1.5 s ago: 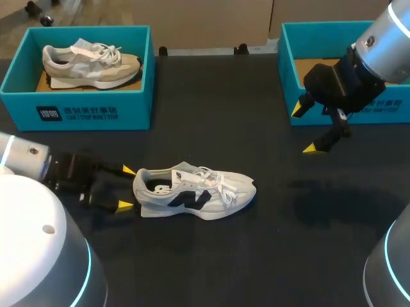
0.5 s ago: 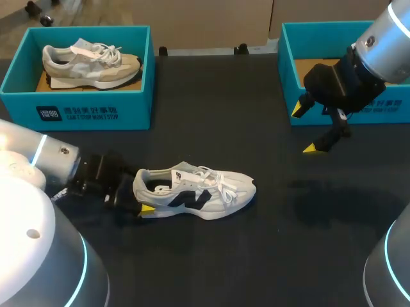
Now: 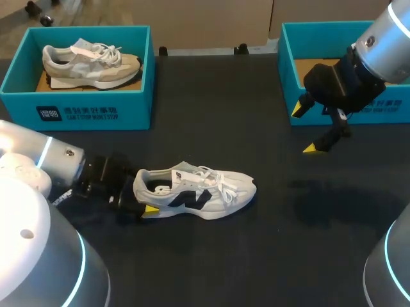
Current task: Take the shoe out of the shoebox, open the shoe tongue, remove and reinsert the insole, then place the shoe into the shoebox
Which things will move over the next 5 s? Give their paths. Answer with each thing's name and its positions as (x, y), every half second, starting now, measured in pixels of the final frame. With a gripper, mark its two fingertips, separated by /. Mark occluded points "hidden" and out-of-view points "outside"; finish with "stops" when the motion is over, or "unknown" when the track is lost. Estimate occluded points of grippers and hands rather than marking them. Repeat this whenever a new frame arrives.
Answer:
robot's right gripper: (307, 152)/(296, 119) (307, 152)/(296, 119) (306, 151)/(297, 119) (274, 135)/(283, 104) (235, 129)/(258, 105) (211, 139)/(237, 119) (208, 139)/(233, 119) (195, 140)/(228, 128) (176, 148)/(213, 144) (157, 163)/(193, 162) (152, 173)/(189, 171)

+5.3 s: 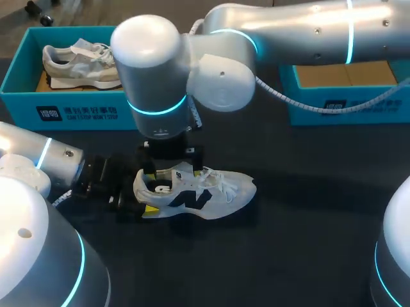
robot's right gripper: (157, 177)/(192, 175) (164, 181)/(198, 176) (165, 185)/(198, 177) (178, 187)/(207, 176) (191, 178)/(204, 172) (199, 172)/(200, 172) (220, 173)/(221, 173) (235, 180)/(237, 180) (236, 185)/(250, 183) (227, 171)/(252, 164) (210, 147)/(237, 127)

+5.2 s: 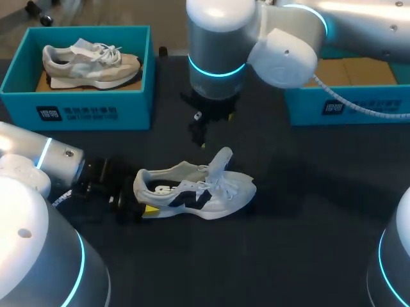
robot's right gripper: (204, 144)/(226, 121) (192, 162)/(199, 138) (197, 159)/(197, 156) (192, 164)/(192, 164) (177, 174)/(177, 174) (178, 183)/(178, 183) (181, 188)/(181, 180) (180, 188)/(179, 179) (180, 193)/(179, 183) (180, 192)/(180, 191) (182, 186)/(182, 186)

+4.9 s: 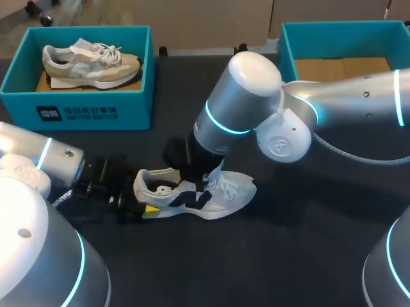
black insole: (196, 193) (196, 188) (195, 183) (192, 181) (191, 178) (183, 179) stops
robot's right gripper: (181, 188)/(181, 188) (182, 177)/(182, 176) (179, 168)/(179, 168) (176, 163)/(176, 163) (177, 160)/(177, 160) (168, 163)/(168, 163) (165, 168)/(156, 153) (170, 176)/(155, 149) (168, 173)/(158, 149) (169, 167)/(166, 152) (171, 163)/(171, 157)

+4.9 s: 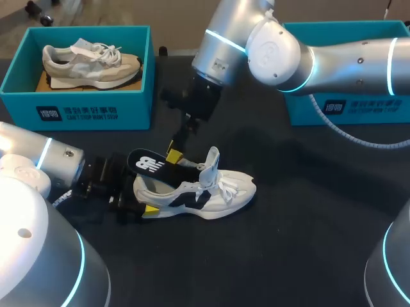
black insole: (181, 178) (181, 178) (181, 178) (179, 175) (173, 169) (167, 163) (161, 154) (144, 127) (134, 97) (134, 89) (129, 62)
robot's right gripper: (170, 162)/(171, 156) (167, 167)/(168, 161) (162, 173)/(162, 168) (159, 174)/(159, 172) (153, 164)/(153, 163) (140, 144)/(140, 144) (143, 146)/(143, 146) (123, 115)/(123, 114) (116, 79)/(116, 79) (118, 74)/(118, 74) (111, 41)/(111, 41)

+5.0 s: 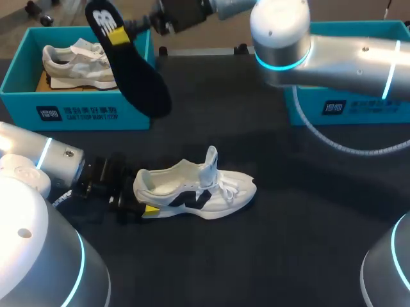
black insole: (129, 62) (122, 45) (124, 45) (140, 54) (155, 62) (171, 70) (187, 79) (202, 88) (213, 90) (232, 114) (234, 132)
robot's right gripper: (111, 41)/(111, 41) (99, 15)/(99, 15) (100, 15)/(100, 15) (117, 16)/(117, 16) (142, 33)/(142, 33) (151, 41)/(152, 41) (165, 41)/(165, 42) (186, 53)/(186, 53) (196, 55)/(196, 55) (215, 73)/(215, 74) (218, 93)/(218, 93)

